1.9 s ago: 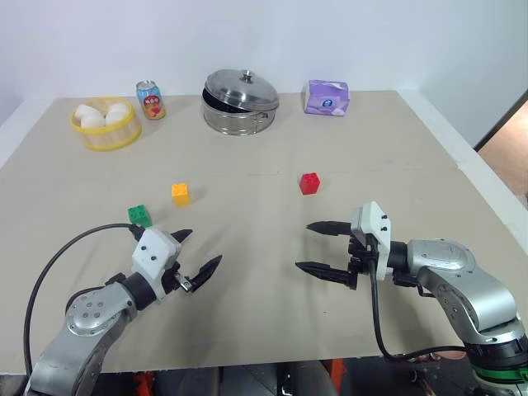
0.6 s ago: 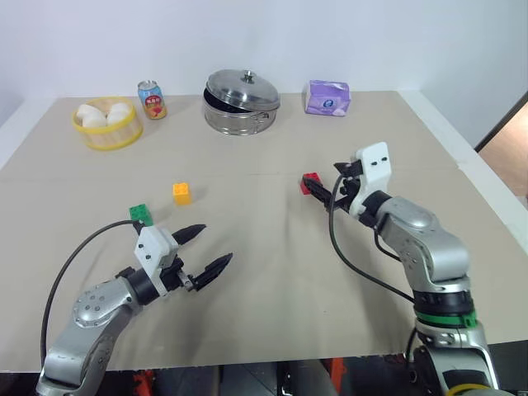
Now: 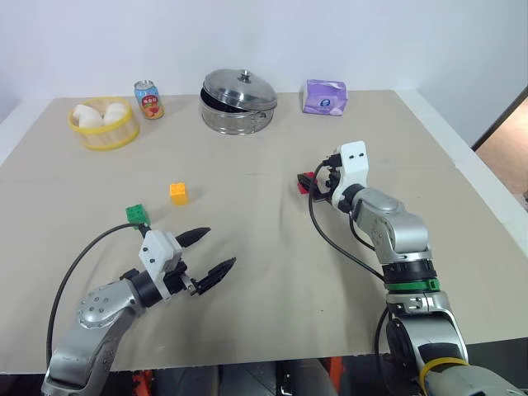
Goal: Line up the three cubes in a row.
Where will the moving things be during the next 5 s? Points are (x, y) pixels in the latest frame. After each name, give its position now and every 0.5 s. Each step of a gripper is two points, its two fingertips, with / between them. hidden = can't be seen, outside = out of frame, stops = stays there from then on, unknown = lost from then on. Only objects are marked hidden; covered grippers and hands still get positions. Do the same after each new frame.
red cube: (307, 182) (302, 181) (304, 178) (300, 190) (296, 226) (294, 239) (295, 241) stops
green cube: (138, 216) (132, 217) (130, 218) stops
yellow cube: (178, 193) (172, 194) (170, 194) stops
left gripper: (211, 229)/(236, 257) (212, 230)/(238, 259) (211, 231)/(236, 260) (213, 239)/(235, 272) (218, 244)/(238, 281) (221, 247)/(239, 285) (223, 249)/(241, 288) (224, 251)/(242, 290) (194, 239)/(221, 266) (156, 223)/(195, 235) (116, 213)/(165, 208)
right gripper: (324, 164)/(297, 175) (317, 167)/(292, 181) (311, 167)/(294, 180) (305, 185)/(289, 196) (298, 220)/(284, 238) (291, 229)/(284, 252) (287, 230)/(287, 260) (284, 232)/(290, 268) (278, 223)/(283, 261) (272, 214)/(275, 255) (266, 205)/(268, 247)

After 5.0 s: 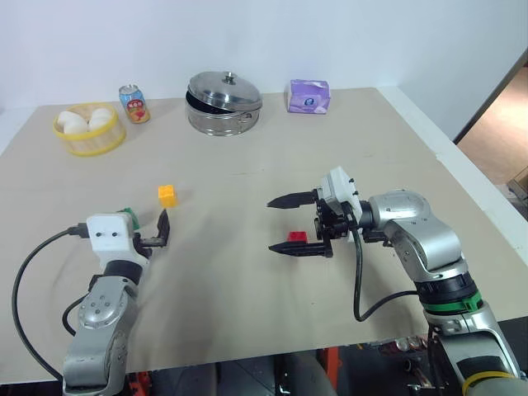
green cube: (127, 219) (127, 219) (126, 219) (126, 219) (162, 227) (199, 235) (232, 245) (242, 241) (246, 240) (248, 241) (247, 244)
left gripper: (116, 213)/(165, 208) (113, 216)/(156, 209) (110, 219)/(148, 211) (110, 221)/(142, 213) (150, 227)/(174, 227) (191, 232)/(206, 241) (229, 238)/(235, 254) (239, 234)/(243, 250) (243, 231)/(247, 248) (244, 233)/(249, 249) (246, 230)/(250, 261)
right gripper: (266, 205)/(268, 247) (269, 205)/(270, 246) (272, 204)/(273, 245) (275, 204)/(275, 244) (281, 205)/(280, 246) (288, 207)/(285, 248) (297, 211)/(295, 252) stops

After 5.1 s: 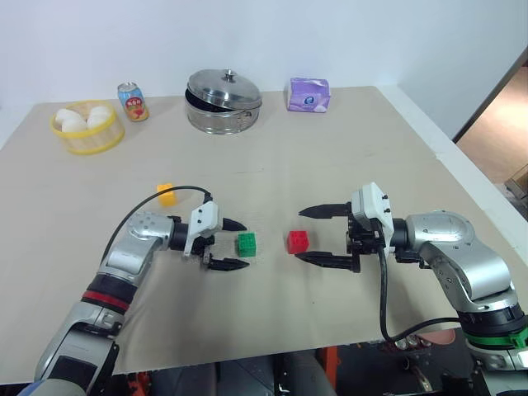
yellow cube: (167, 196) (167, 196) (167, 196) (167, 196) (167, 196) (167, 196) (164, 191) (176, 208) (190, 231) (202, 249) (200, 248)
left gripper: (247, 229)/(250, 264) (200, 199)/(218, 228) (134, 194)/(178, 192) (142, 197)/(182, 192) (147, 198)/(184, 194) (152, 198)/(182, 194) (156, 194)/(172, 191) (169, 208)/(182, 212) (185, 226)/(194, 238) (199, 242)/(204, 260) (197, 240)/(202, 258)
right gripper: (299, 214)/(295, 255) (297, 209)/(294, 250) (281, 186)/(276, 225) (274, 186)/(269, 225) (277, 186)/(271, 226) (280, 189)/(274, 228) (282, 190)/(276, 229) (282, 194)/(278, 233) (284, 199)/(280, 239) (285, 205)/(283, 246) (286, 205)/(284, 246)

